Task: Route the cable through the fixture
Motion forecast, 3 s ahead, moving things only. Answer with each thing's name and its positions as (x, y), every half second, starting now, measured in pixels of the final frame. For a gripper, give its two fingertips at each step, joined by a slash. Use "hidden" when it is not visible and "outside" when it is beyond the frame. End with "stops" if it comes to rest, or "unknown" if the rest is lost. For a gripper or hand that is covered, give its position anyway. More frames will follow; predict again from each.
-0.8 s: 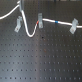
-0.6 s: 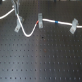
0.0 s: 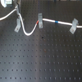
white cable with colored bands: (37, 24) (37, 22) (40, 20) (40, 19) (40, 19) (40, 19) (38, 20)
robot gripper: (18, 15)/(20, 14) (18, 16)/(19, 15) (15, 17)/(16, 17) (13, 19)/(14, 18) (13, 20)/(13, 19) (13, 20)/(14, 19) (16, 21)/(17, 20)

